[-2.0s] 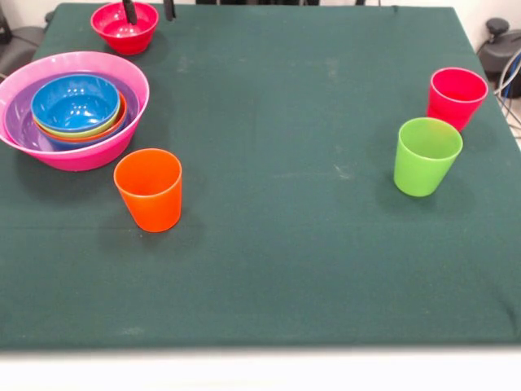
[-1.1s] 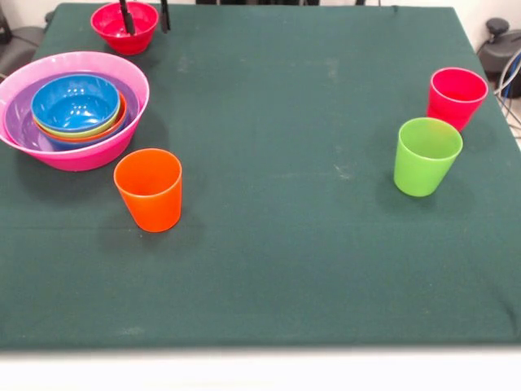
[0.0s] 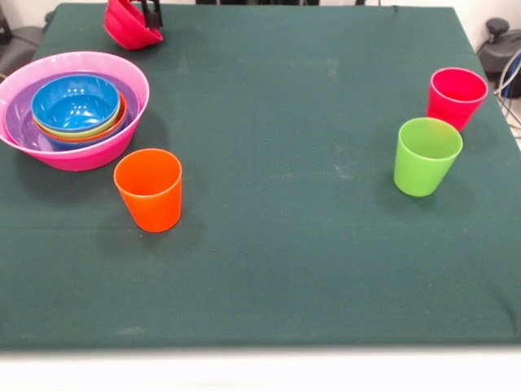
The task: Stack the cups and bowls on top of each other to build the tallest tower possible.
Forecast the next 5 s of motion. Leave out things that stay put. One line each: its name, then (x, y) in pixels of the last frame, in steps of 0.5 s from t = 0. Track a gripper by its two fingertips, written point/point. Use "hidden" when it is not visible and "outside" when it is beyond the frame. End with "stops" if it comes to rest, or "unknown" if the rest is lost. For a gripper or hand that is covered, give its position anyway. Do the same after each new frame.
red bowl: (132, 24) (133, 26) (133, 26) (132, 26) (126, 28) (109, 33) (109, 33) (109, 33) (109, 33) (109, 33) (118, 30)
gripper: (158, 28)/(158, 28) (170, 28)/(148, 29) (169, 27)/(146, 28) (161, 25)/(138, 25) (148, 30)/(123, 30) (129, 33)/(104, 31) (124, 34)/(98, 32) (121, 23)/(95, 21) (128, 21)/(102, 18) (145, 23)/(119, 21) (162, 30)/(137, 30)

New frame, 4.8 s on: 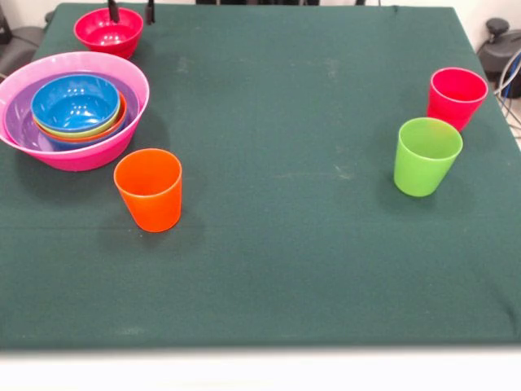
red bowl: (109, 33) (128, 27) (138, 24) (139, 24) (137, 24) (113, 28) (107, 31) stops
gripper: (149, 24)/(123, 22) (173, 38)/(150, 38) (174, 41)/(155, 42) (169, 41)/(169, 41) (169, 41)/(169, 41) (151, 12)/(151, 12) outside outside (122, 9)/(96, 6) (115, 35)/(90, 31) (121, 38)/(96, 36)

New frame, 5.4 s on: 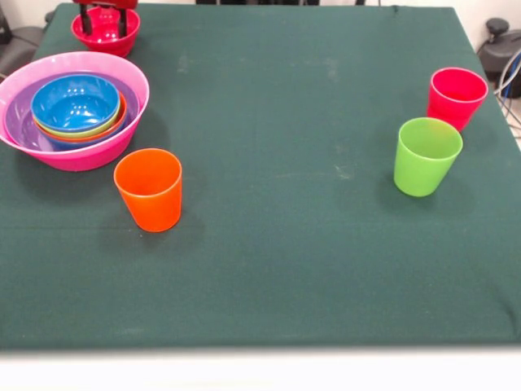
red bowl: (106, 31) (106, 31) (106, 31) (104, 29) (103, 25) (109, 24) (112, 27) (116, 29) (117, 29) (112, 23) (105, 11)
gripper: (122, 38)/(97, 35) (110, 32)/(84, 28) (103, 29)/(77, 25) (105, 32)/(79, 29) (106, 34)/(81, 32) (104, 33)/(79, 31) (94, 32)/(87, 32) (93, 32)/(90, 32) (94, 33)/(92, 33) (84, 10)/(84, 10) outside

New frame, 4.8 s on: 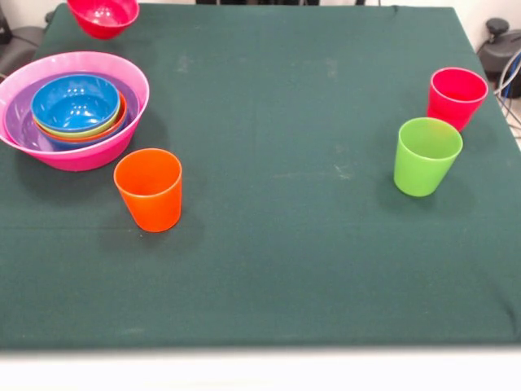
red bowl: (103, 11) (107, 9) (102, 10) (85, 5) (58, 15) (28, 29) (31, 34) (49, 40) (58, 46) (67, 64) (77, 97)
gripper: outside outside outside outside (20, 2)/(20, 2) outside outside (7, 27)/(7, 27) (20, 34)/(20, 34) (38, 47)/(38, 47) (62, 57)/(53, 58)

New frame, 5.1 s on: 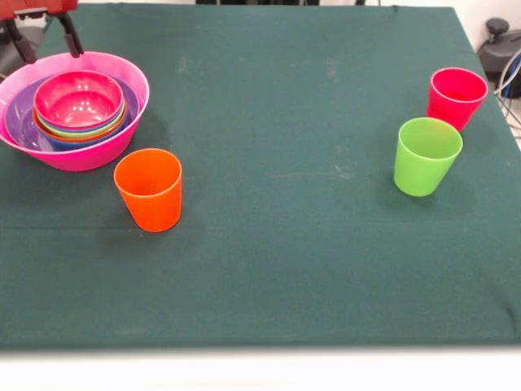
orange cup: (150, 189) (150, 189) (150, 189) (150, 189) (150, 189) (150, 189) (150, 189) (150, 190) (149, 198) (150, 205) (144, 202)
gripper: (66, 57)/(50, 59) (74, 57)/(39, 61) (78, 57)/(43, 62) (138, 72)/(103, 77) (201, 90)/(167, 92) (181, 101)/(146, 100) (153, 110)/(119, 107) (145, 132)/(111, 129) (132, 164)/(96, 160) (118, 188)/(82, 183) (120, 180)/(84, 176)

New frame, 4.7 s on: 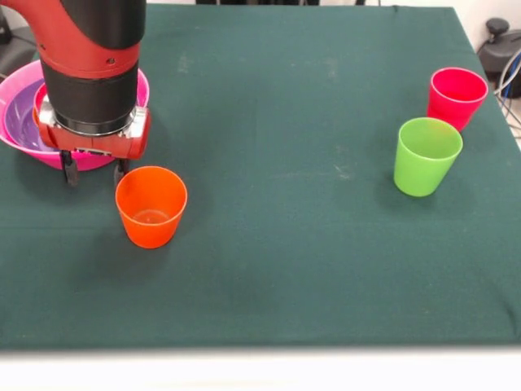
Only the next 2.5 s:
orange cup: (151, 205) (140, 200) stops
gripper: (119, 189)/(84, 184) (113, 165)/(76, 160) (96, 130)/(57, 123) (101, 127)/(61, 120) (108, 126)/(68, 120) (109, 132)/(71, 126)

